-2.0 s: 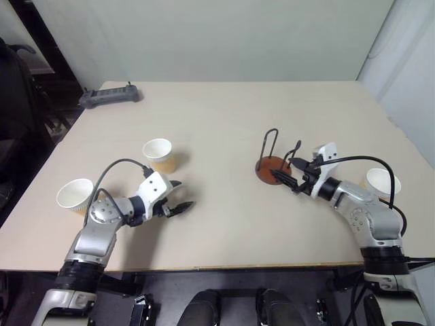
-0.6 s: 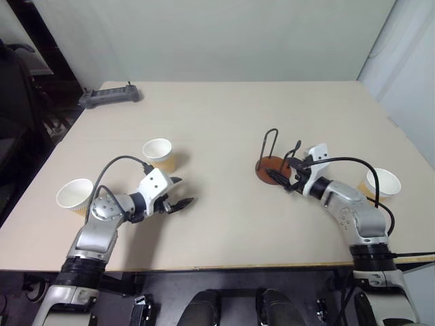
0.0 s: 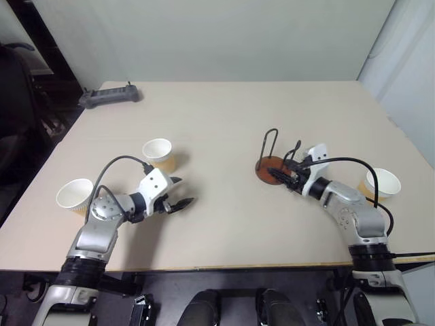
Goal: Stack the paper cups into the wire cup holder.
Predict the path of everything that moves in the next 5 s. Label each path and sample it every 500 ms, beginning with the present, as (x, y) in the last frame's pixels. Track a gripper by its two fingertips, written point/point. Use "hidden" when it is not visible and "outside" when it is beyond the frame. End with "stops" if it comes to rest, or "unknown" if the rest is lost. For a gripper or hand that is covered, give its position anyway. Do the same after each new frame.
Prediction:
wire cup holder with wooden base: (275, 162) (275, 161) (254, 173) (239, 175) (230, 180) (226, 185) stops
left gripper: (182, 179)/(194, 198) (181, 179)/(194, 198) (183, 177)/(195, 197) (183, 179)/(194, 198) (183, 179)/(194, 198) (182, 179)/(194, 198) (182, 179)/(194, 198) (186, 187)/(196, 207) (184, 176)/(189, 200) (187, 175)/(191, 200) (171, 157)/(173, 183)
right gripper: (283, 160)/(267, 168) (277, 162)/(273, 164) (256, 173)/(254, 177) (243, 175)/(242, 179) (234, 180)/(233, 184) (230, 185)/(229, 189) (232, 175)/(227, 201) (241, 173)/(237, 200) (241, 173)/(237, 200) (251, 165)/(248, 192) (260, 149)/(256, 177)

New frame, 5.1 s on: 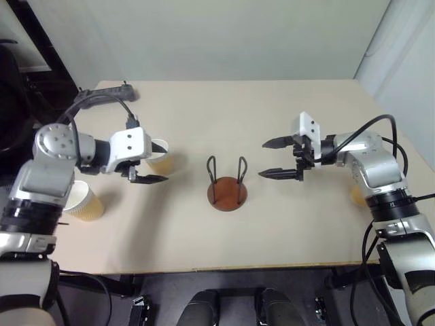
yellow and white paper cup: (159, 156) (159, 156) (159, 156) (159, 156) (158, 156) (156, 156) (156, 156) (155, 152) (154, 140) (162, 136) (166, 129)
left gripper: (167, 152)/(169, 179) (153, 152)/(151, 179) (143, 150)/(140, 178) (149, 148)/(145, 174) (153, 154)/(149, 178) (151, 161)/(149, 171) (151, 163)/(149, 169) (151, 160)/(150, 166) (153, 148)/(153, 154) (162, 146)/(162, 151) (167, 139)/(167, 143)

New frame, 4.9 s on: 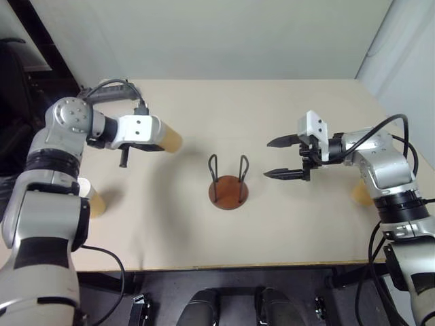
yellow and white paper cup: (164, 135) (187, 126) (213, 122) (241, 117) (247, 122) (247, 136) (243, 142) (228, 147) (230, 151) (230, 159) (233, 178)
left gripper: (164, 145)/(165, 149) (186, 136)/(186, 141) (211, 132)/(210, 137) (239, 129)/(237, 134) (244, 134)/(242, 140) (242, 148)/(240, 153) (238, 153)/(235, 158) (224, 158)/(220, 162) (224, 159)/(220, 163) (229, 160)/(218, 169) (244, 151)/(214, 171)
right gripper: (266, 145)/(263, 175) (278, 142)/(276, 172) (291, 138)/(291, 169) (304, 133)/(306, 166) (314, 142)/(314, 172) (317, 144)/(317, 174) (319, 143)/(319, 173) (322, 142)/(321, 172) stops

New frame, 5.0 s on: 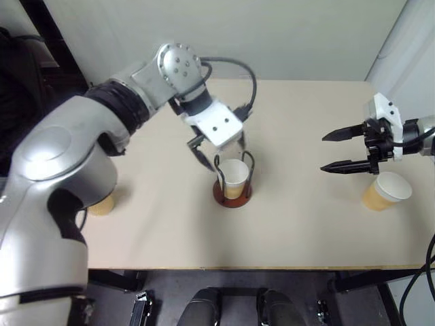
yellow and white paper cup: (384, 189) (384, 189) (384, 189) (384, 189) (384, 189) (384, 189) (384, 189) (381, 189) (368, 181) (356, 173) (333, 160)
left gripper: (244, 151)/(214, 171) (237, 72)/(235, 107) (218, 88)/(219, 120) (203, 100)/(206, 129) (205, 105)/(207, 134) (210, 107)/(211, 138) (212, 107)/(213, 137) (209, 107)/(210, 139) (194, 134)/(194, 163) (184, 166)/(176, 197) (184, 159)/(177, 192)
right gripper: (322, 139)/(320, 168) (327, 142)/(322, 170) (344, 144)/(337, 172) (358, 152)/(351, 181) (369, 165)/(366, 194) (383, 177)/(381, 206) (379, 179)/(379, 208) (374, 183)/(370, 206) (365, 185)/(362, 193) (354, 179)/(351, 185) (332, 170)/(330, 177)

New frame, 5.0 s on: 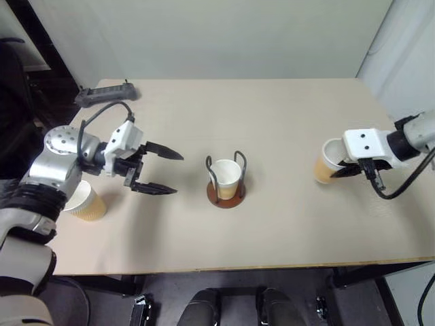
yellow and white paper cup: (333, 160) (298, 140) (264, 134) (239, 137) (227, 147) (226, 150) (227, 151) (230, 150) (232, 150) (232, 147) (232, 144)
left gripper: (184, 159)/(177, 192) (187, 164)/(179, 196) (189, 160)/(184, 192) (189, 154)/(185, 186) (193, 150)/(190, 182) (194, 148)/(190, 180) (194, 147)/(190, 179) (190, 149)/(186, 181) (190, 151)/(186, 183) stops
right gripper: (332, 170)/(330, 177) (299, 149)/(296, 159) (265, 143)/(261, 153) (241, 146)/(237, 156) (230, 155)/(227, 165) (230, 157)/(227, 167) (231, 159)/(228, 168) (234, 158)/(231, 168) (236, 159)/(233, 169) (236, 157)/(234, 165) (237, 154)/(234, 162)

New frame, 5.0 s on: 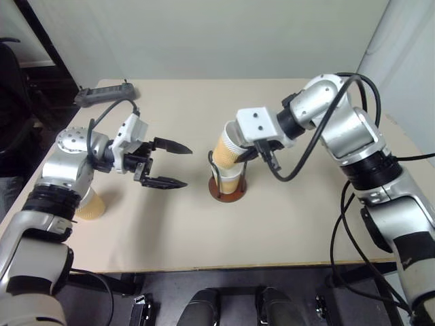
yellow and white paper cup: (232, 144) (234, 145) (233, 146) (228, 148) (228, 153) (227, 169) (226, 169) stops
left gripper: (193, 153)/(188, 185) (194, 153)/(188, 185) (194, 153)/(188, 185) (193, 153)/(188, 185) (193, 153)/(188, 185) (192, 153)/(187, 185) (180, 153)/(177, 181) (146, 163)/(142, 192) (101, 189)/(86, 224) (74, 192)/(54, 226) (80, 190)/(65, 217)
right gripper: (237, 154)/(234, 162) (238, 155)/(236, 162) (238, 156)/(236, 164) (234, 159)/(232, 166) (231, 158)/(236, 169) (226, 152)/(241, 177) (231, 130)/(240, 166) (241, 116)/(242, 152) (246, 118)/(247, 153) (245, 124)/(246, 159) (244, 125)/(246, 160)

